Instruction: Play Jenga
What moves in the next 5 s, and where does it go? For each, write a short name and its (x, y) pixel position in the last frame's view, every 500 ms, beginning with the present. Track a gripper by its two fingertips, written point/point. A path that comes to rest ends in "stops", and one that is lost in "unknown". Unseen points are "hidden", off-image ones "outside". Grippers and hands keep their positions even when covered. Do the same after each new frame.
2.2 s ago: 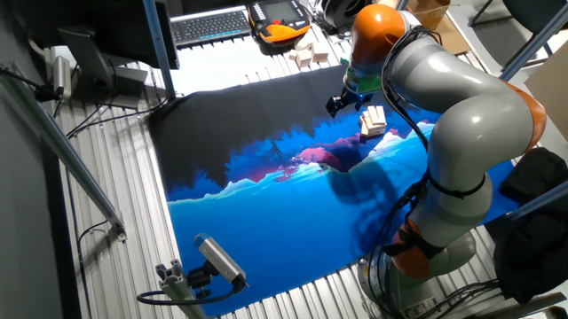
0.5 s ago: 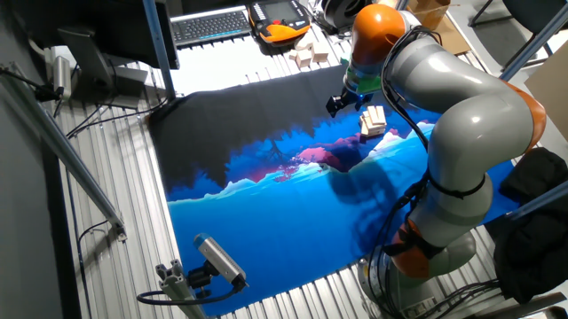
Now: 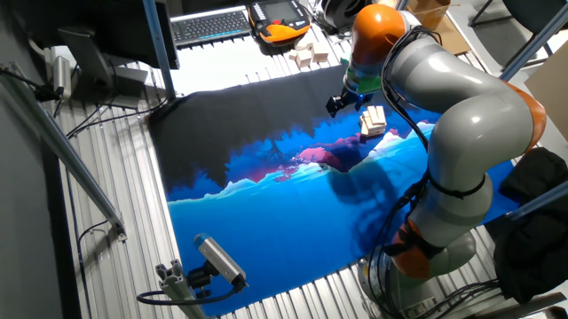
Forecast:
gripper: (333, 115)/(355, 109) (335, 114)/(352, 112) (339, 115)/(347, 114) (343, 114)/(343, 114) (343, 114)/(343, 114) (343, 114)/(343, 114) (343, 114)/(343, 114) (343, 114)/(343, 114) (344, 114)/(344, 114) (347, 114)/(352, 114) (351, 122)/(359, 121)

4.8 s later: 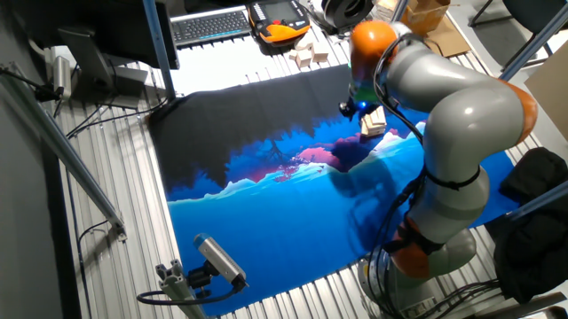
gripper: (350, 119)/(358, 118) (352, 124)/(360, 124) (352, 129)/(364, 129) (352, 129)/(362, 129) (357, 129)/(358, 129) (357, 129)/(358, 129) (359, 130)/(366, 130) stops

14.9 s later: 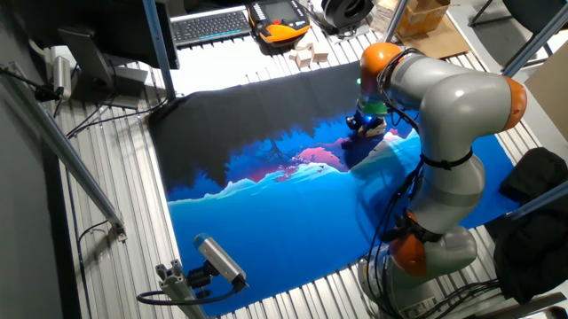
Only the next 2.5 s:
gripper: (355, 132)/(361, 132) (351, 133)/(357, 133) (349, 133)/(355, 133) (349, 131)/(357, 131) (357, 128)/(358, 128) (366, 126)/(366, 126)

